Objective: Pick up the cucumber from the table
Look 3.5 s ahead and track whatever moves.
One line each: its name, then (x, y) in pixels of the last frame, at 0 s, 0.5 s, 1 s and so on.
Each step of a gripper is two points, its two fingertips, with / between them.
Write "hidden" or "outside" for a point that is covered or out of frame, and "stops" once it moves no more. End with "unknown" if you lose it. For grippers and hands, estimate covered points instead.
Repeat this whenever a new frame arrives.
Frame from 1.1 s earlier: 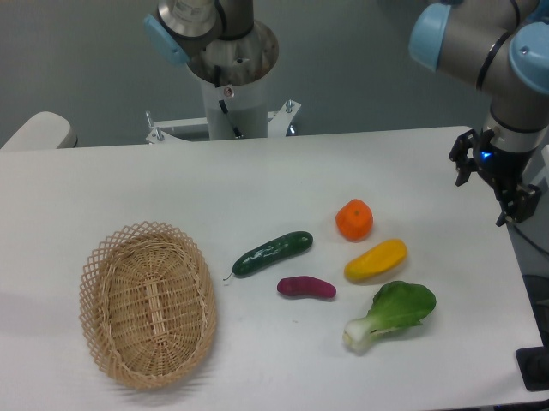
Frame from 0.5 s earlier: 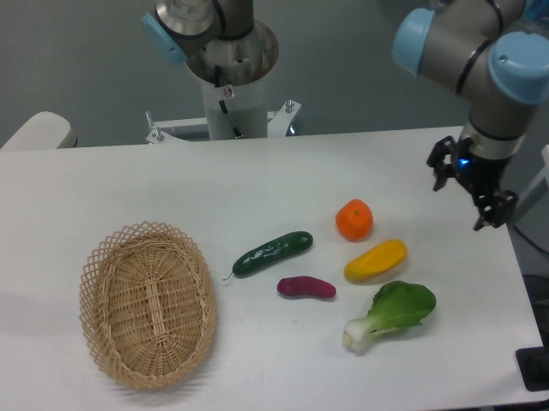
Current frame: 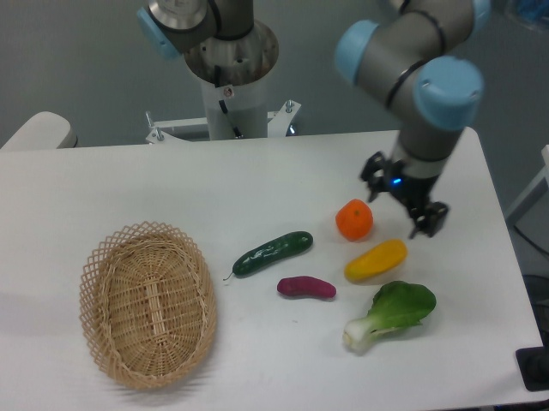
dark green cucumber: (272, 253) (272, 253) (272, 253) (272, 253) (269, 249) (280, 253) (323, 259) (409, 225)
gripper: (411, 233)/(372, 200) (340, 250)/(304, 221) (291, 248)/(261, 217) (279, 255)/(252, 224) (269, 251)/(261, 243) (275, 255)/(271, 251) (316, 259)/(311, 254) (410, 226)/(405, 221)

